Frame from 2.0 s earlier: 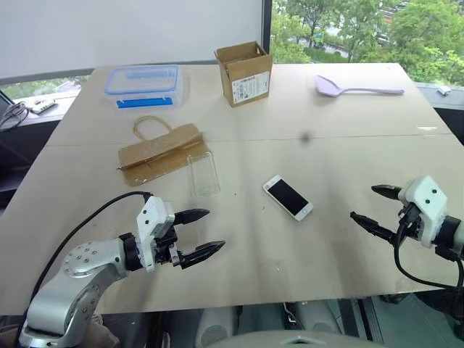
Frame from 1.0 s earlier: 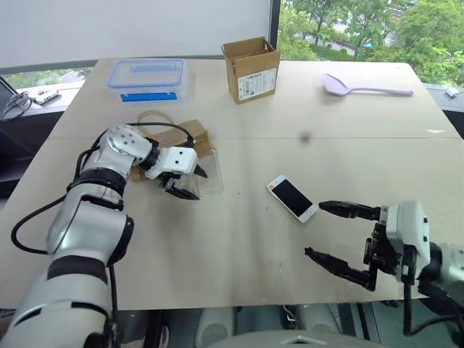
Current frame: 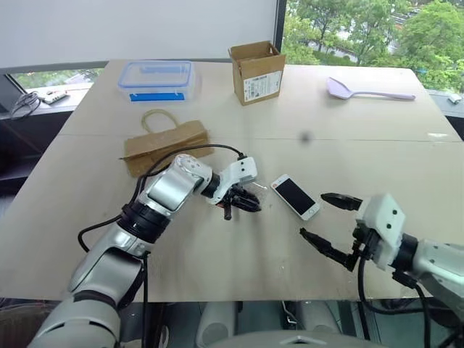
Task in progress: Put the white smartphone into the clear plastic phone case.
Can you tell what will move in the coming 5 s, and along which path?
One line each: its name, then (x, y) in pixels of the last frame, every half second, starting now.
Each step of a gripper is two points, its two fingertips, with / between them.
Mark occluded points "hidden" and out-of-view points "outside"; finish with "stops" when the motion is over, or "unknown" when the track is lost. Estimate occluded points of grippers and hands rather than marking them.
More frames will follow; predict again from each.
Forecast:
white smartphone: (295, 197) (292, 198) (296, 200) (309, 202) (323, 201) (299, 194) (286, 212) stops
clear plastic phone case: (243, 187) (237, 190) (237, 191) (250, 196) (271, 212) stops
left gripper: (260, 204)/(261, 210) (232, 187)/(235, 205) (222, 183)/(225, 207) (240, 195)/(242, 212) (268, 220)/(268, 225) (256, 199)/(260, 220) (228, 218)/(233, 241) (225, 221)/(231, 246) (226, 219)/(233, 242) (230, 211)/(237, 234) (231, 214)/(236, 229)
right gripper: (320, 196)/(300, 231) (309, 192)/(288, 214) (308, 194)/(288, 212) (319, 198)/(303, 217) (335, 195)/(318, 217) (307, 182)/(300, 211) (290, 198)/(290, 226) (291, 193)/(293, 220) (287, 192)/(292, 222) (280, 193)/(284, 213) (269, 193)/(270, 196)

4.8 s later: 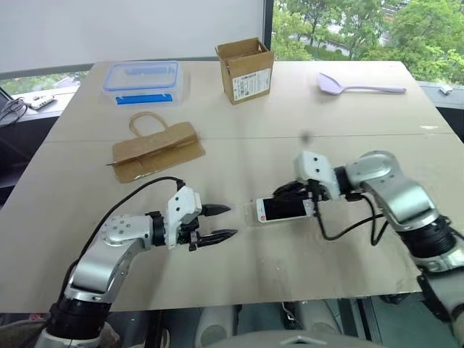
white smartphone: (285, 208) (287, 210) (290, 212) (288, 212) (288, 210) (289, 209) (289, 209) (289, 209) (294, 209) (297, 209) (300, 209)
clear plastic phone case: (272, 212) (273, 212) (273, 213) (272, 213) (272, 212) (273, 212) (273, 213) (274, 213) (278, 213) (280, 213) (283, 213)
left gripper: (231, 209)/(239, 231) (231, 221)/(232, 225) (231, 221)/(232, 224) (230, 221)/(231, 224) (230, 222)/(232, 225) (232, 221)/(233, 224) (233, 220)/(234, 223) (231, 222)/(233, 225) (233, 226)/(234, 229) (241, 223)/(242, 226) (248, 221)/(250, 224)
right gripper: (273, 193)/(274, 196) (263, 192)/(264, 195) (255, 187)/(256, 190) (285, 223)/(286, 226) (288, 226)/(289, 230) (269, 208)/(269, 212) (265, 205)/(266, 209) (268, 199)/(269, 202) (288, 184)/(288, 187) (305, 190)/(305, 193) (322, 196)/(322, 199)

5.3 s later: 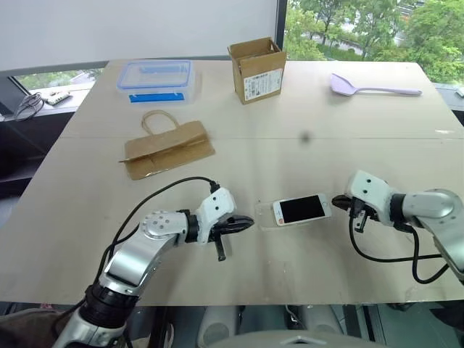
white smartphone: (302, 210) (290, 210) (268, 212) (269, 211) (271, 208) (273, 207) (277, 207) (276, 207) (262, 201) stops
clear plastic phone case: (284, 213) (281, 212) (266, 211) (266, 211) (269, 209) (271, 208) (276, 209) (276, 209) (262, 202) stops
left gripper: (253, 220)/(254, 223) (258, 218)/(259, 221) (254, 211)/(255, 215) (221, 206)/(221, 209) (234, 214)/(235, 216) (238, 213)/(239, 216) (251, 215)/(252, 218) (249, 215)/(250, 217) (234, 196)/(235, 199) (245, 200)/(247, 203) (250, 198)/(251, 201)
right gripper: (332, 199)/(332, 202) (318, 206)/(319, 210) (297, 210)/(297, 214) (297, 219)/(298, 222) (287, 216)/(287, 220) (290, 200)/(291, 204) (300, 192)/(301, 196) (299, 193)/(300, 196) (288, 197)/(289, 200) (289, 189)/(289, 192) (282, 198)/(283, 201)

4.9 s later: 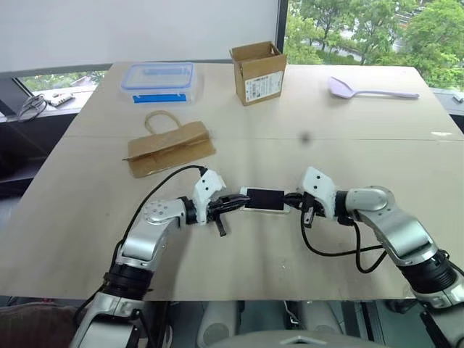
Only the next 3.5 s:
white smartphone: (265, 199) (264, 203) (263, 206) (262, 209) (260, 210) (259, 212) (260, 206) (260, 204)
clear plastic phone case: (265, 201) (264, 204) (263, 208) (262, 210) (260, 211) (259, 212) (260, 207) (260, 205)
left gripper: (249, 197)/(251, 200) (250, 201)/(251, 204) (251, 204)/(252, 208) (251, 207)/(252, 211) (247, 195)/(248, 198) (243, 182)/(244, 185) (216, 162)/(236, 175) (217, 186)/(235, 207)
right gripper: (283, 197)/(283, 200) (279, 201)/(279, 204) (274, 205)/(275, 209) (271, 209)/(271, 212) (274, 204)/(274, 207) (277, 199)/(277, 202) (328, 177)/(308, 199) (351, 189)/(331, 214)

